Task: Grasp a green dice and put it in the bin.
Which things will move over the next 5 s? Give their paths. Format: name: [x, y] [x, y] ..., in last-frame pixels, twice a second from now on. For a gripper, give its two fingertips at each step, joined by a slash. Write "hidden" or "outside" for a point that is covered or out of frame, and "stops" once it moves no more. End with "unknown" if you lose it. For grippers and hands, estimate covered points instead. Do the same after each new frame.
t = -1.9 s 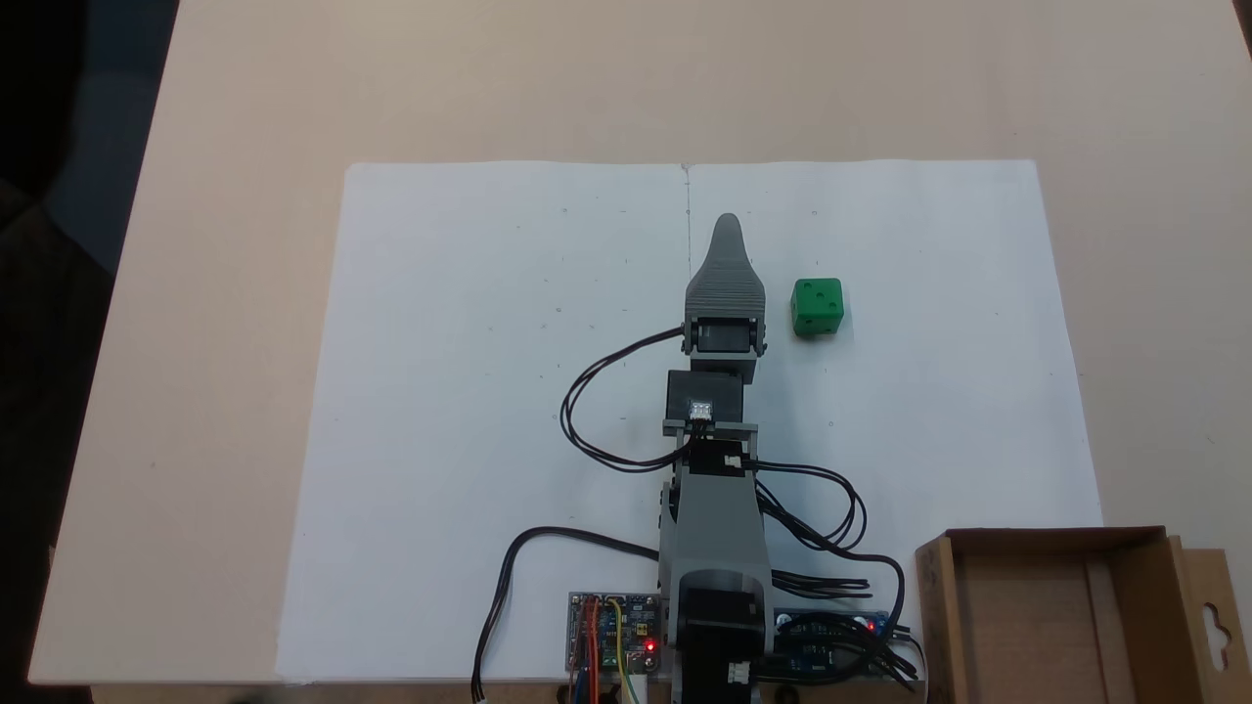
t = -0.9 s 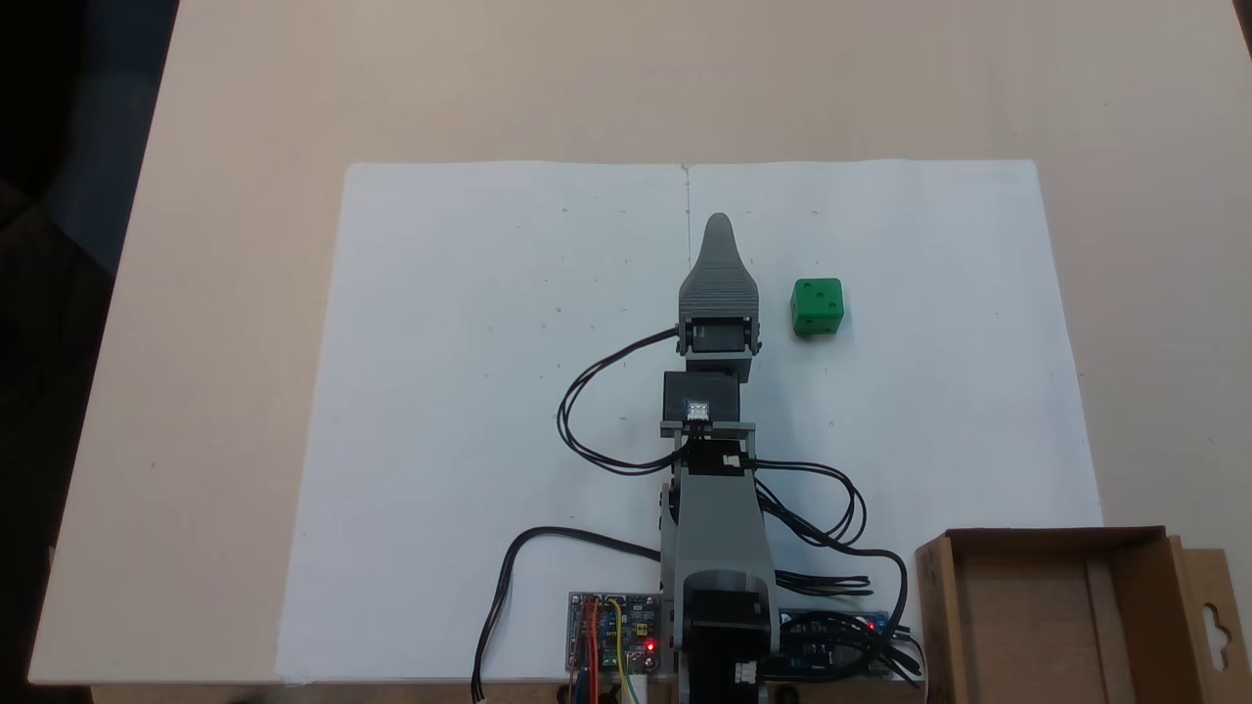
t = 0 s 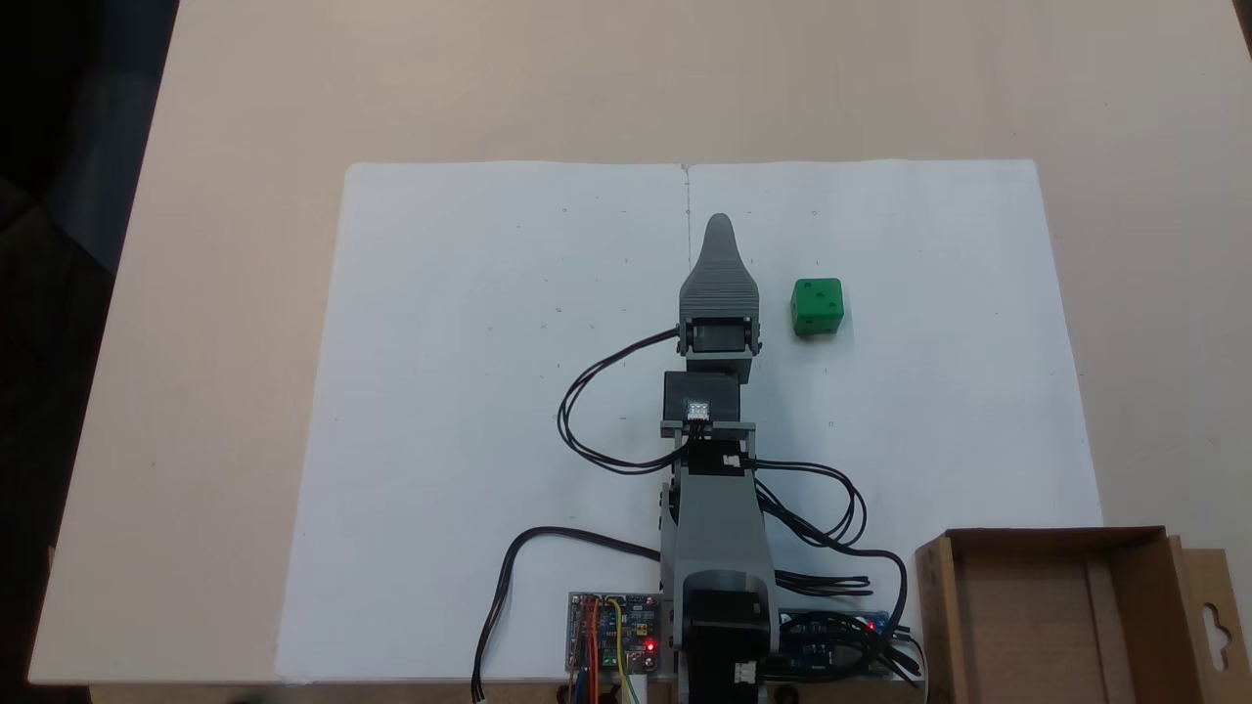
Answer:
gripper: [720, 219]/[711, 244] [719, 219]/[711, 244] [742, 157]/[732, 195] [767, 173]/[750, 235] [830, 203]/[782, 261] [930, 228]/[862, 262] [972, 243]/[902, 265] [952, 230]/[906, 274] [912, 207]/[892, 270] [844, 229]/[836, 291] [831, 228]/[825, 290]

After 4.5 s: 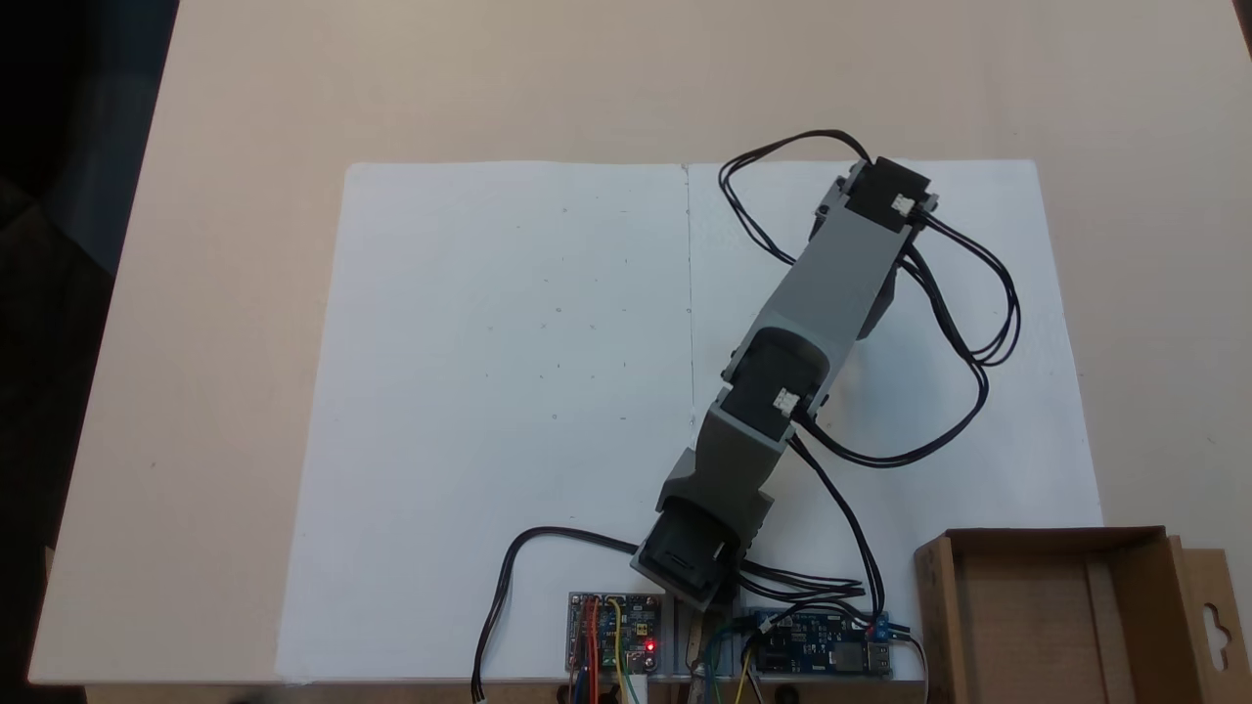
gripper: [844, 229]/[836, 291] [831, 228]/[825, 290] [827, 242]/[821, 301] [829, 236]/[824, 295] [823, 233]/[821, 291] [825, 241]/[822, 299] [814, 265]/[814, 306] [813, 269]/[813, 307] [818, 271]/[817, 309] [821, 279]/[818, 307] [838, 256]/[830, 285]

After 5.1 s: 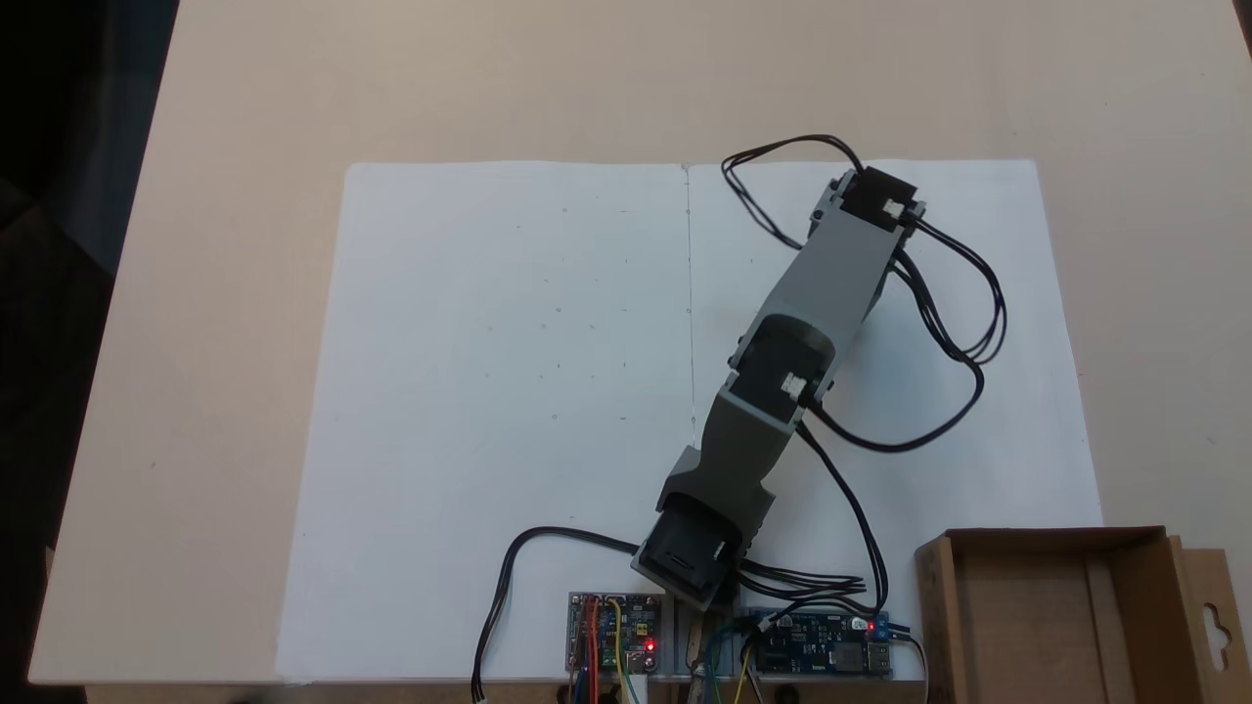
gripper: [858, 240]/[847, 270] [1072, 234]/[1039, 260] outside/[1221, 495] outside/[1204, 600] [1162, 635]/[1113, 630] [1233, 625]/[1132, 619] [1238, 348]/[1140, 377] [1008, 96]/[949, 162] [745, 102]/[728, 175] [700, 232]/[690, 296] [725, 272]/[710, 324]

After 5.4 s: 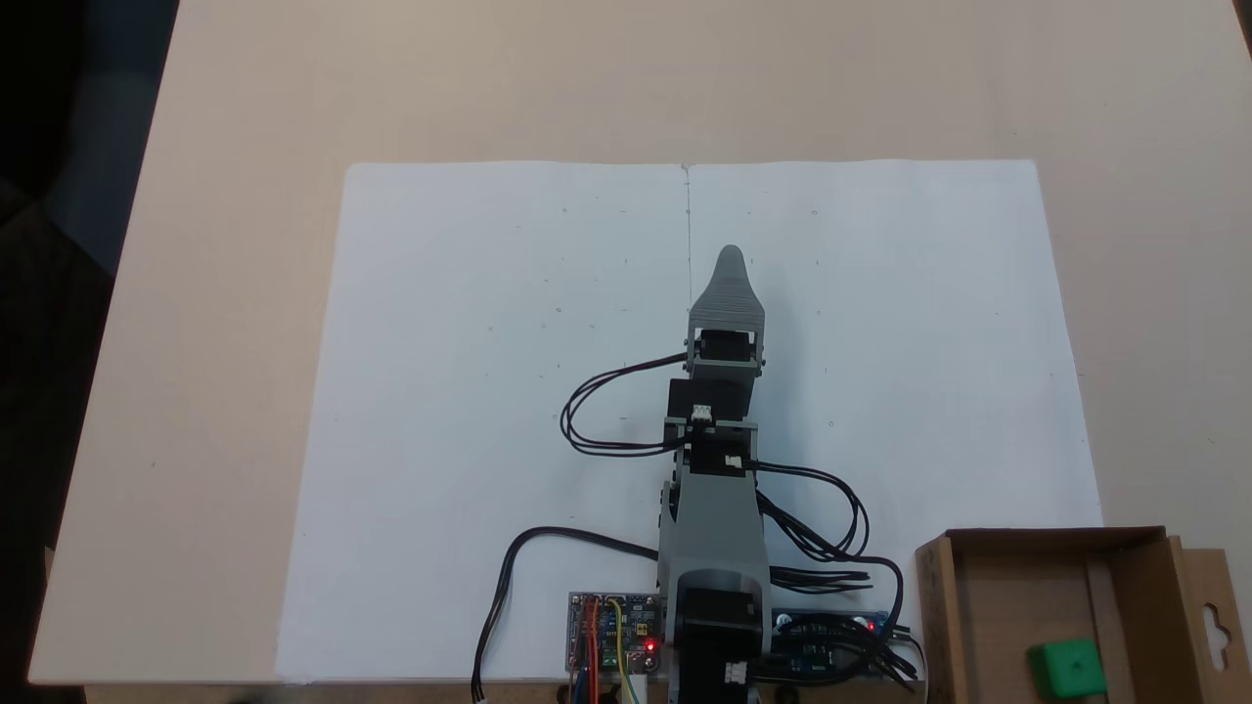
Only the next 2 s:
gripper: [729, 241]/[716, 285] [709, 221]/[706, 253] [710, 219]/[706, 239] stops

